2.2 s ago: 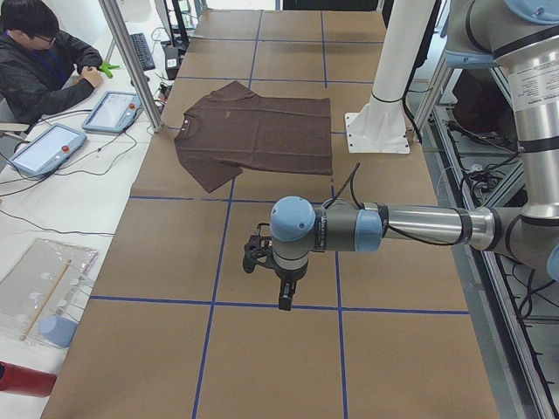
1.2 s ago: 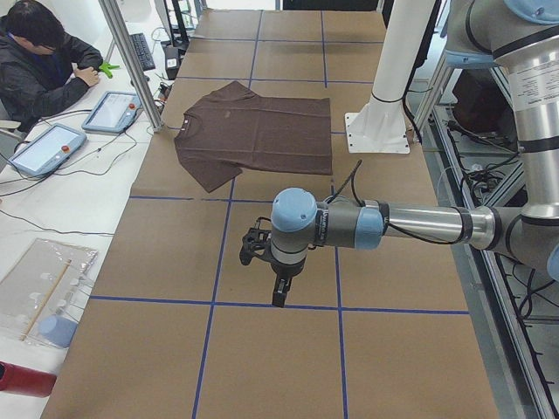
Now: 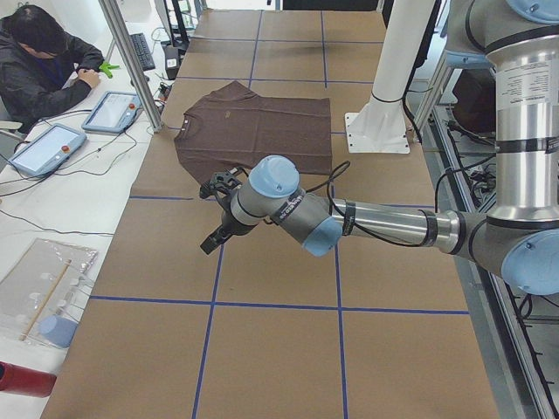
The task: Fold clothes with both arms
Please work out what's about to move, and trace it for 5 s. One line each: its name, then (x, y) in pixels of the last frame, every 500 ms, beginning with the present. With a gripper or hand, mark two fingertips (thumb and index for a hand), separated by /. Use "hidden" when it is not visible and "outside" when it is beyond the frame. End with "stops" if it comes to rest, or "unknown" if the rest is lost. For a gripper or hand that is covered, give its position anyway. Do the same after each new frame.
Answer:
hand on the left: (83, 70)/(92, 70) (83, 70)/(91, 70) (82, 70)/(91, 70) (82, 71)/(91, 71) (80, 71)/(90, 70) (80, 71)/(90, 70) (81, 71)/(91, 70) (82, 73)/(89, 73) (73, 73)/(67, 79) stops
robot's right gripper: (268, 8)/(264, 2) (252, 34)/(251, 27) (233, 68)/(235, 62) (233, 80)/(235, 74) (235, 84)/(237, 78) (236, 85)/(237, 80) (236, 85)/(237, 81) (236, 84)/(236, 83) (229, 83)/(229, 83) (223, 91)/(223, 91) (223, 97)/(225, 94)

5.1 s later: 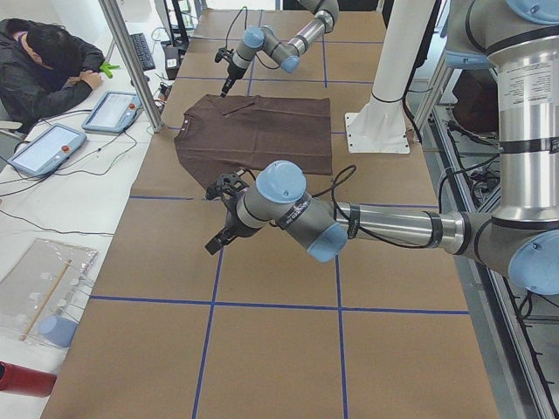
robot's left gripper: (212, 249)/(237, 230) (205, 225)/(230, 207) (204, 188)/(218, 168) (206, 176)/(210, 166) (199, 186)/(202, 177) (199, 191)/(201, 183) (204, 192)/(206, 184) (205, 192)/(208, 184) stops
robot's right gripper: (223, 98)/(226, 94) (226, 91)/(230, 81) (232, 60)/(233, 51) (237, 51)/(237, 42) (238, 50)/(238, 42) stops

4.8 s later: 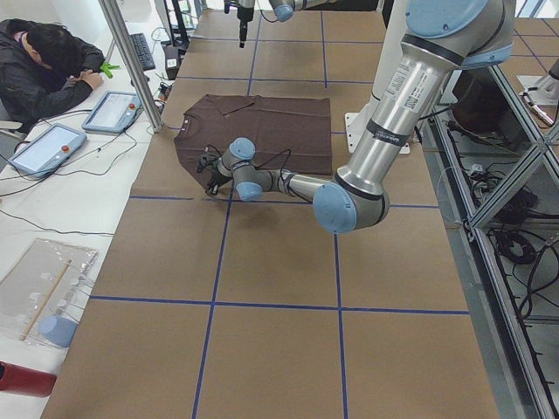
robot's left gripper: (208, 193)/(210, 186) (210, 183)/(210, 183) (215, 157)/(215, 157) (225, 142)/(225, 141) (226, 142)/(230, 132) (245, 140)/(251, 124) (281, 149)/(285, 131) (313, 165)/(312, 149) (321, 175)/(321, 161) (327, 176)/(327, 162) (328, 175)/(327, 164)
robot's right gripper: (242, 49)/(242, 41) (242, 49)/(242, 41) (242, 49)/(242, 41) (242, 49)/(242, 41) (243, 52)/(243, 44) (262, 69)/(265, 62) (299, 86)/(302, 80) (317, 87)/(319, 81) stops

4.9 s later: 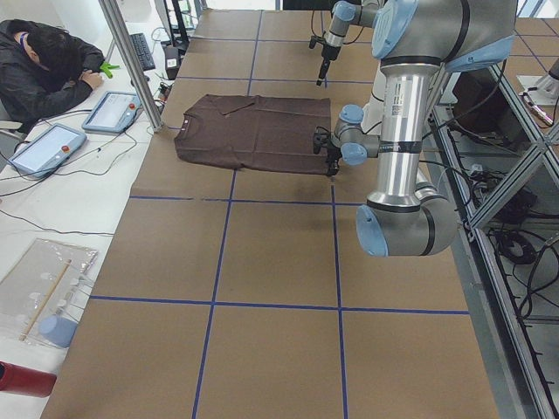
dark brown T-shirt: (254, 134) (254, 134) (254, 133) (254, 132) (254, 132) (254, 131) (254, 131) (254, 131) (254, 131) (260, 130) (268, 130)
robot's left gripper: (328, 175)/(327, 163) (328, 174)/(327, 167) (327, 167)/(327, 167) (328, 164)/(328, 164) (329, 161)/(329, 160) (330, 159)/(330, 159) (330, 158)/(330, 158) (330, 157)/(330, 156) (330, 155)/(330, 155) stops
robot's right gripper: (318, 87)/(320, 80) (318, 86)/(320, 80) (319, 87)/(321, 81) (325, 91)/(328, 87) (330, 95)/(332, 92) (327, 99)/(329, 95) (324, 100)/(326, 96) (324, 101)/(326, 97) (324, 101)/(326, 97) (324, 100)/(324, 99) (323, 96)/(323, 96)

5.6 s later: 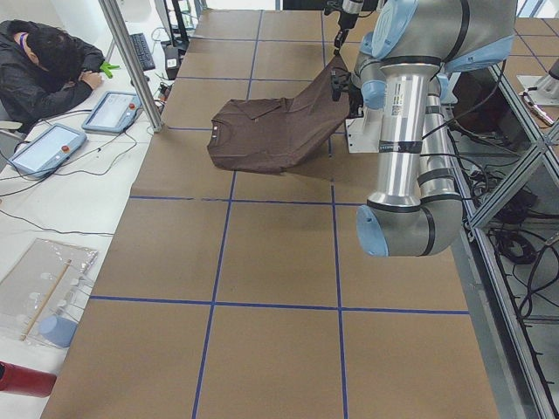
dark brown T-shirt: (277, 129) (272, 131) (267, 133) (263, 135) (260, 136) (259, 136) stops
robot's left gripper: (350, 119)/(350, 118) (336, 112)/(336, 112) (297, 116)/(297, 116) (261, 129)/(261, 128) (238, 149)/(238, 149) (231, 161)/(231, 161) (231, 162)/(233, 157) (251, 173)/(258, 157) (277, 179)/(282, 162) (292, 173)/(293, 162) (295, 167)/(295, 167)
robot's right gripper: (335, 57)/(335, 57) (326, 47)/(326, 47) (296, 51)/(296, 51) (266, 61)/(266, 61) (248, 81)/(248, 81) (243, 90)/(243, 90) (242, 91)/(244, 88) (241, 88)/(249, 80) stops

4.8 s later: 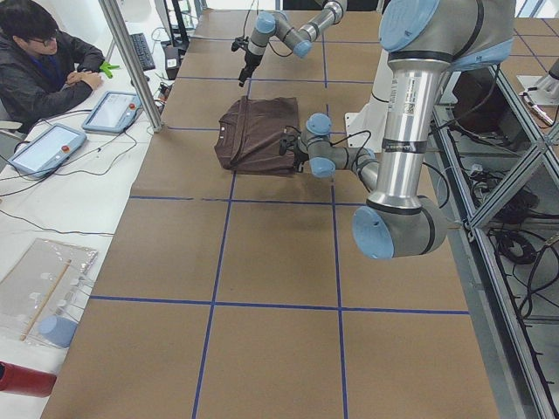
dark brown T-shirt: (258, 137) (254, 140) (251, 143) (239, 147) (228, 151) (221, 154) stops
hand on the left: (73, 74)/(67, 82) (73, 75)/(67, 83) (73, 76)/(67, 84) (75, 72)/(70, 81) (77, 68)/(74, 78) (80, 66)/(78, 77) (82, 67)/(83, 77) (85, 68)/(89, 77) stops
robot's left gripper: (294, 170)/(295, 164) (294, 168)/(294, 168) (257, 180)/(257, 179) (197, 180)/(198, 179) (173, 179)/(174, 176) (188, 182)/(198, 168) (193, 186)/(203, 169) (194, 188)/(204, 171) (195, 190)/(205, 173) stops
robot's right gripper: (241, 88)/(249, 79) (242, 87)/(249, 78) (242, 87)/(250, 78) (242, 85)/(250, 77) (247, 83)/(254, 76) (241, 94)/(248, 87) (230, 111)/(237, 104) (232, 121)/(238, 115) (235, 123)/(240, 117) stops

